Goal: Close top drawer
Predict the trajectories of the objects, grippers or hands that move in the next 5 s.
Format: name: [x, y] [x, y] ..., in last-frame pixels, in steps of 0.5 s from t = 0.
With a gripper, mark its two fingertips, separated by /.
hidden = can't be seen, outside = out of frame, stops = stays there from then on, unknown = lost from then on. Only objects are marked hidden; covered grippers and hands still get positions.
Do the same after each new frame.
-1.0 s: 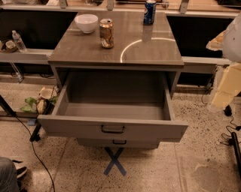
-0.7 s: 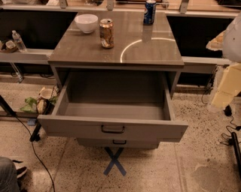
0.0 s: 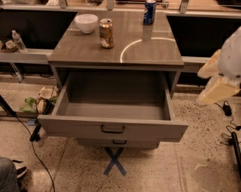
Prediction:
gray drawer with black handle: [114, 107] [114, 107] [114, 107] [114, 107] [114, 107] [114, 107] [114, 107] [114, 104] [115, 102] [116, 98] [116, 96]
robot gripper with yellow fingers: [198, 75]/[198, 102] [183, 100]/[183, 116] [168, 126]/[168, 131] [164, 126]/[164, 131] [154, 132]/[154, 138] [146, 134]/[145, 138] [144, 131]/[143, 136] [145, 125]/[144, 130] [141, 121]/[140, 126] [135, 117]/[135, 122] [131, 115]/[131, 120]

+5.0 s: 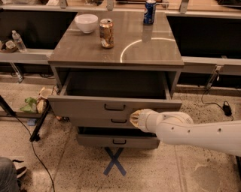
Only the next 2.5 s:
gray drawer with black handle: [116, 96] [116, 93] [116, 91] [116, 89] stops
robot gripper with yellow fingers: [131, 115]/[131, 120] [134, 108]/[133, 113] [138, 103]/[137, 107] [140, 99]/[139, 103] [139, 102]/[137, 107] [142, 108]/[141, 113]

